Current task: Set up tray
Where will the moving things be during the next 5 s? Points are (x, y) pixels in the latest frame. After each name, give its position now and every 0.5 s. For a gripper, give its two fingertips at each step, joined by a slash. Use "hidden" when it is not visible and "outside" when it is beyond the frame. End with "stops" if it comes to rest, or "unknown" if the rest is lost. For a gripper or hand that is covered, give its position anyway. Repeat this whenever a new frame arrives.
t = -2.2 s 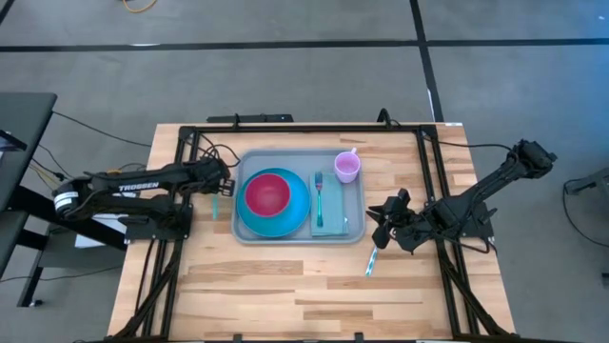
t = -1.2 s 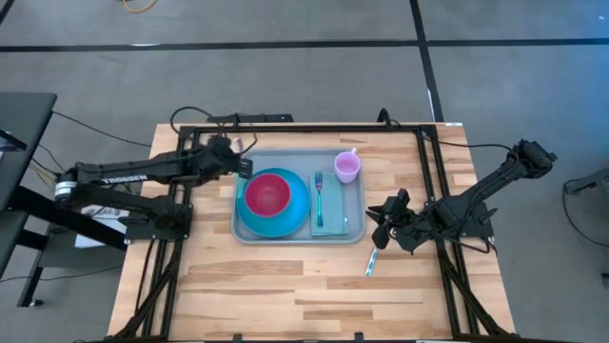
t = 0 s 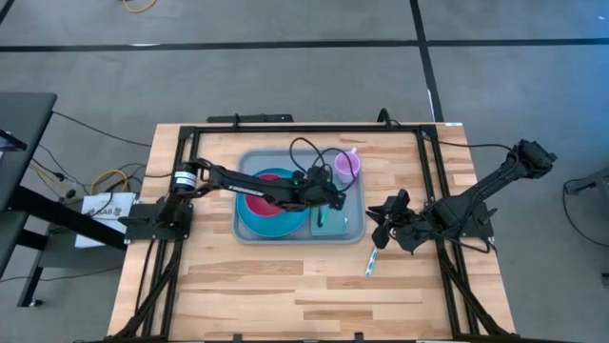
robot's left gripper: (330, 183)/(330, 183) (326, 181)/(326, 181) (317, 183)/(317, 183) (325, 181)/(327, 182) (329, 199)/(331, 201) (327, 213)/(328, 224) (325, 214)/(323, 225) (323, 212)/(321, 223) stops

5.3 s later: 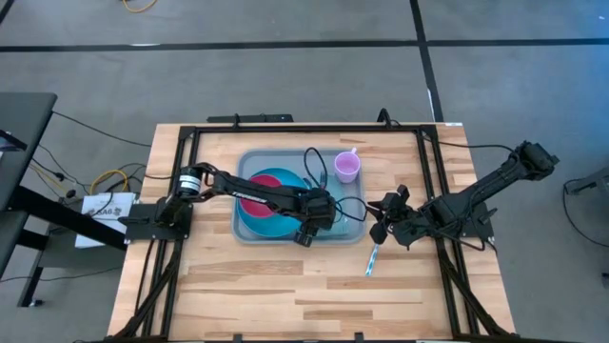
robot's left gripper: (322, 219)/(318, 228) (322, 214)/(318, 220) (323, 215)/(320, 221) (325, 213)/(321, 219) (325, 214)/(321, 219) (320, 219)/(319, 220) (322, 211)/(320, 213) (292, 182)/(291, 187) (249, 152)/(250, 157) (228, 150)/(231, 154) (226, 160)/(229, 164)
robot's right gripper: (365, 207)/(367, 204) (365, 207)/(367, 204) (365, 207)/(367, 204) (365, 207)/(367, 204) (365, 203)/(367, 200) (365, 203)/(367, 200) (363, 203)/(365, 200) (356, 206)/(358, 203) (347, 233)/(349, 230) (320, 225)/(322, 219) (315, 219)/(321, 210)

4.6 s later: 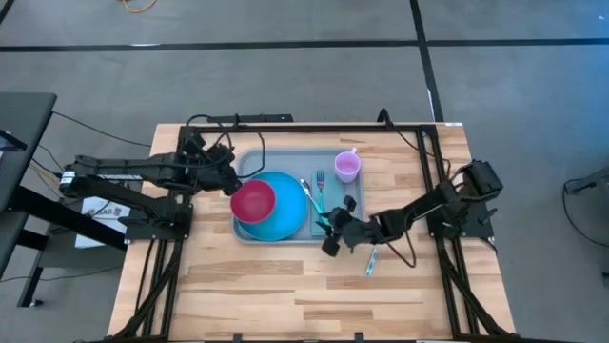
spoon with teal handle: (316, 202) (316, 202) (313, 199) (315, 200) (319, 202) (324, 197) (334, 195) (335, 198) (334, 199) (330, 203) (322, 207)
robot's left gripper: (226, 153)/(230, 157) (226, 161)/(229, 165) (230, 163)/(234, 167) (231, 164)/(234, 167) (232, 163)/(235, 167) stops
robot's right gripper: (316, 222)/(319, 216) (314, 220)/(320, 211) (319, 213)/(325, 208) (320, 212)/(323, 209) (323, 208)/(326, 206) (327, 206)/(331, 204) (341, 204)/(345, 203) (337, 209)/(342, 208) (334, 215)/(343, 212) (334, 218)/(340, 216) (325, 222)/(331, 219)

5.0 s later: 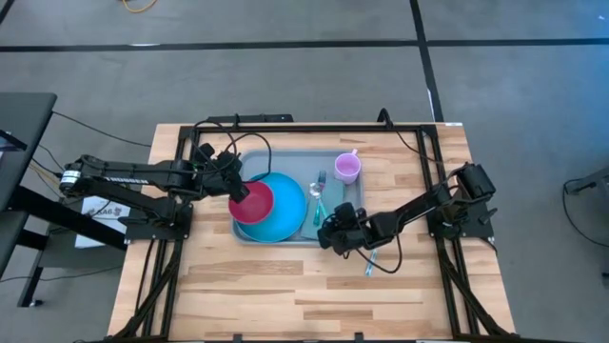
robot's right gripper: (325, 222)/(331, 219) (320, 219)/(325, 216) (317, 209)/(324, 204) (310, 209)/(317, 203) (315, 206)/(318, 205) (316, 209)/(318, 207) (318, 207)/(321, 206) (327, 199)/(329, 199) (323, 201)/(327, 201) (319, 201)/(325, 199) (347, 213)/(353, 211)

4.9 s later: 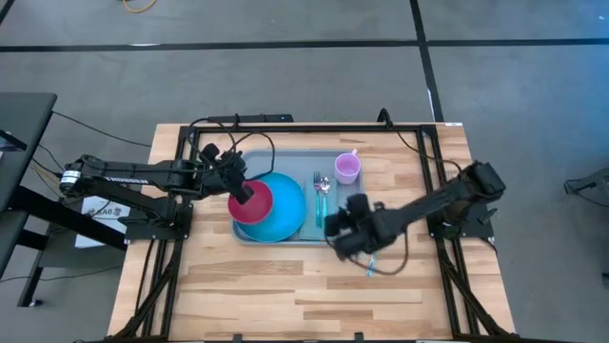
robot's left gripper: (243, 164)/(246, 167) (246, 172)/(249, 176) stops
robot's right gripper: (338, 207)/(345, 205) (355, 236)/(361, 235) (350, 237)/(356, 237) (361, 241)/(366, 244) (380, 244)/(385, 247) stops

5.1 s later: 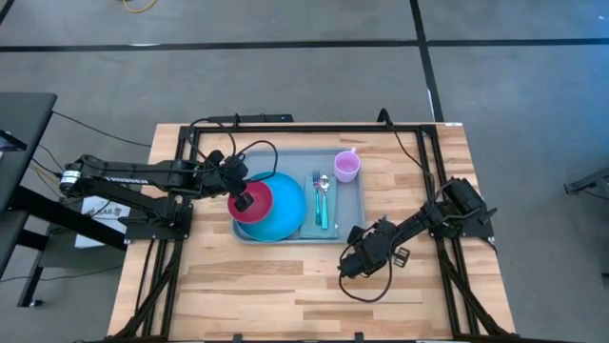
knife with teal handle: (376, 246) (369, 234) (362, 222) (349, 213) (337, 205) (324, 196) (331, 201) stops
robot's right gripper: (379, 242)/(383, 244) (377, 241)/(378, 241) (362, 221)/(364, 221) (332, 199)/(333, 199) (329, 202)/(331, 202) (326, 198)/(328, 198) (331, 201)/(333, 201) (333, 203)/(335, 203) (331, 204)/(335, 205) (329, 201)/(333, 202) (337, 204)/(341, 204)

